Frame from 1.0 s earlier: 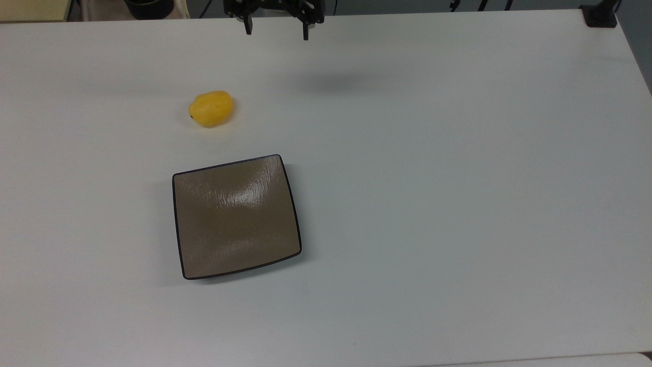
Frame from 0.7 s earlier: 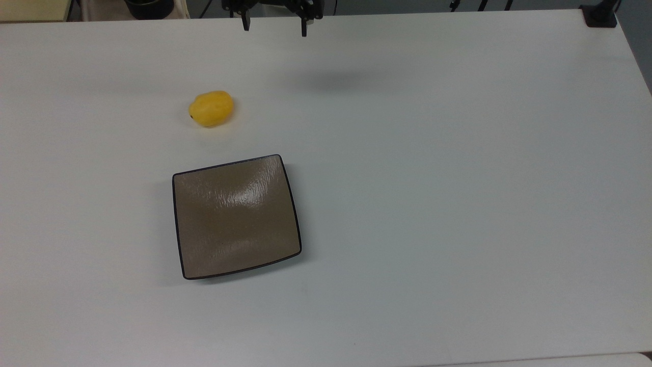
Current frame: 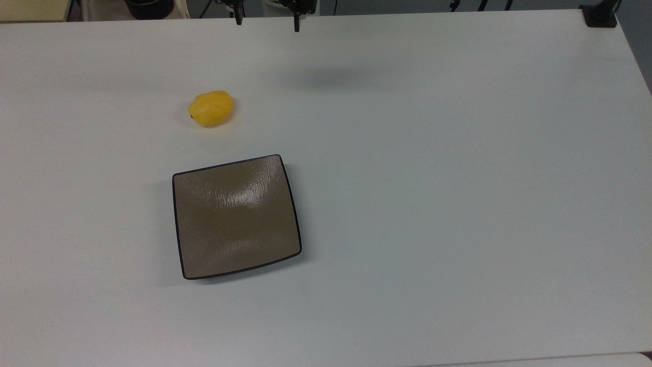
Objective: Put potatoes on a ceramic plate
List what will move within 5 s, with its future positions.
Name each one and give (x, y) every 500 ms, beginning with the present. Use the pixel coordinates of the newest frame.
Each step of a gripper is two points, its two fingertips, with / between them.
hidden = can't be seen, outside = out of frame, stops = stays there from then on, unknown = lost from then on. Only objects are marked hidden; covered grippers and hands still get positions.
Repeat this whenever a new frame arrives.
gripper: (242, 22)/(294, 27) (226, 17)/(275, 31) (198, 17)/(229, 47) (185, 47)/(206, 78) (167, 63)/(184, 94) (175, 72)/(192, 103) (192, 87)/(213, 117) (199, 94)/(219, 124) (207, 97)/(227, 125) (211, 102)/(226, 123) (203, 98)/(219, 119)

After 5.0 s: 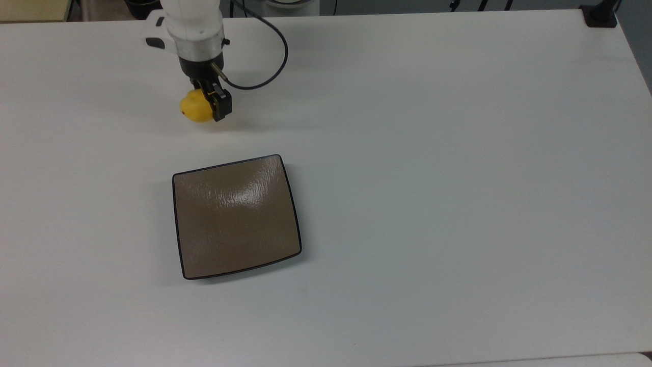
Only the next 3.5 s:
yellow potato: (203, 104) (193, 113) (219, 157) (226, 204) (230, 207) (235, 204) (235, 198) (237, 198)
gripper: (203, 98)/(219, 119) (195, 110)/(213, 130) (221, 152)/(237, 173) (222, 170)/(244, 200) (211, 149)/(237, 179) (207, 70)/(255, 86) (214, 27)/(266, 33) (218, 23)/(270, 26)

